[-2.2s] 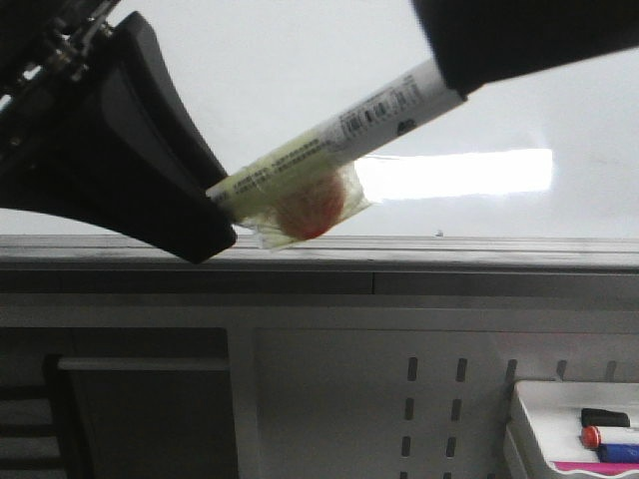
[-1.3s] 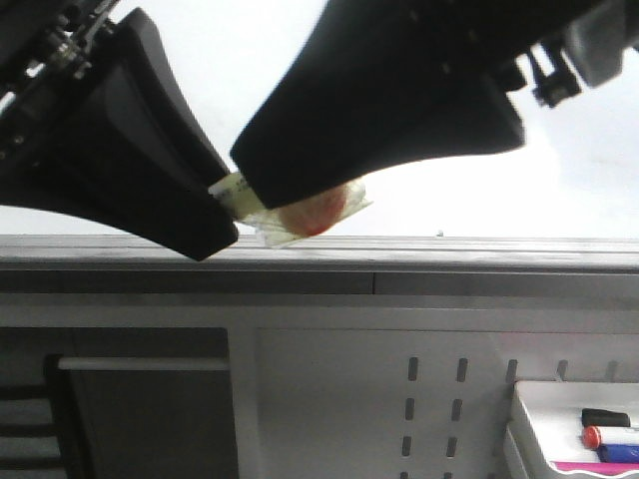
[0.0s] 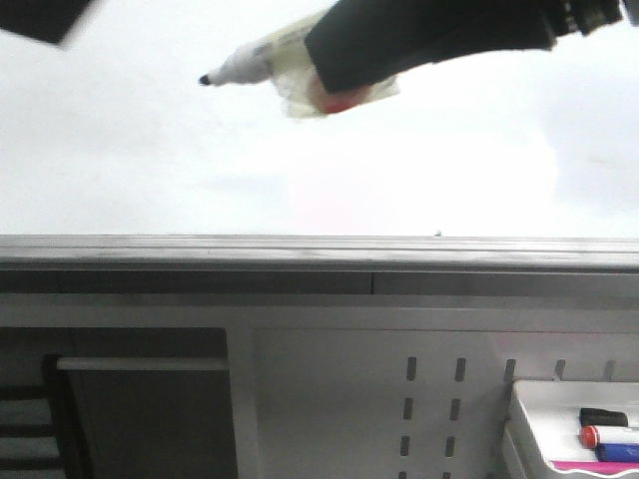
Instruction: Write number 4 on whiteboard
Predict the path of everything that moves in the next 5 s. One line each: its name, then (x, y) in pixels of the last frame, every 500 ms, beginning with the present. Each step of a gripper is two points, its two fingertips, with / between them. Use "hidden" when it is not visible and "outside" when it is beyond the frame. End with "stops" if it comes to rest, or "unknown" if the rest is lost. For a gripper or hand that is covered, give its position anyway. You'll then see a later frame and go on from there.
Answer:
white marker with taped red magnet: (327, 42) (427, 23) (437, 38) (424, 70) (410, 104) (405, 124) (440, 85) (474, 45) (493, 34) (487, 60) (478, 100)
right gripper: (319, 68)/(321, 35) (414, 38)/(419, 15) (421, 47)/(428, 27) (407, 78)/(414, 58) (392, 113)/(400, 92) (388, 133)/(397, 112) (426, 91)/(434, 71) (464, 49)/(471, 31) (484, 36)/(491, 18) (477, 62)/(484, 43) (467, 104)/(475, 83)

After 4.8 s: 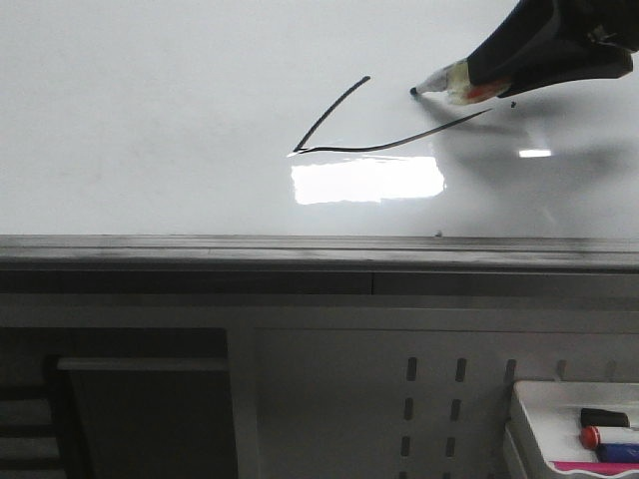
white marker with taped red magnet: (481, 71) (473, 144) (525, 81) (477, 24) (337, 31) (228, 41) (233, 57) (222, 50) (220, 44) (209, 51) (192, 67)
left gripper: outside outside outside outside outside (195, 43)/(187, 6) (185, 109)/(195, 32) (184, 128)/(181, 43) (189, 125)/(180, 42) (192, 123)/(193, 48) (192, 124)/(211, 62)
right gripper: (471, 74)/(478, 54) (461, 149)/(469, 127) (525, 91)/(528, 63) (490, 40)/(487, 2) (355, 54)/(349, 7) (248, 72)/(241, 16) (247, 98)/(243, 38) (234, 90)/(230, 30) (224, 84)/(217, 25) outside outside

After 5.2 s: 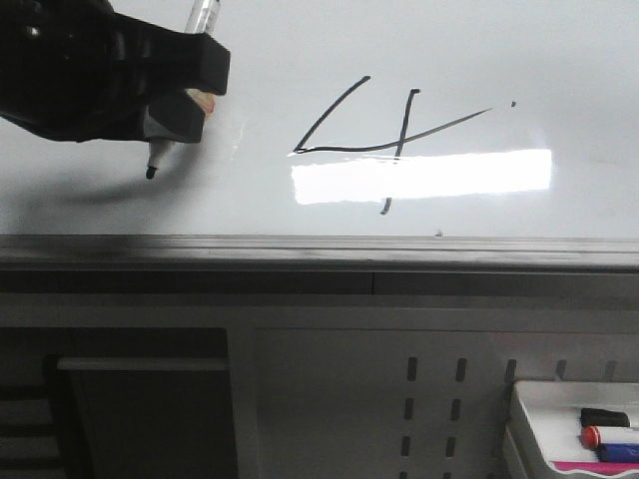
white marker with taped red magnet: (186, 74) (206, 79) (206, 78) (207, 88) (206, 98) stops
left gripper: (192, 125)/(219, 68) (215, 118)/(256, 66) (216, 118)/(264, 68) (222, 120)/(268, 70) (240, 118)/(273, 70) (258, 113)/(276, 68) outside outside outside outside outside

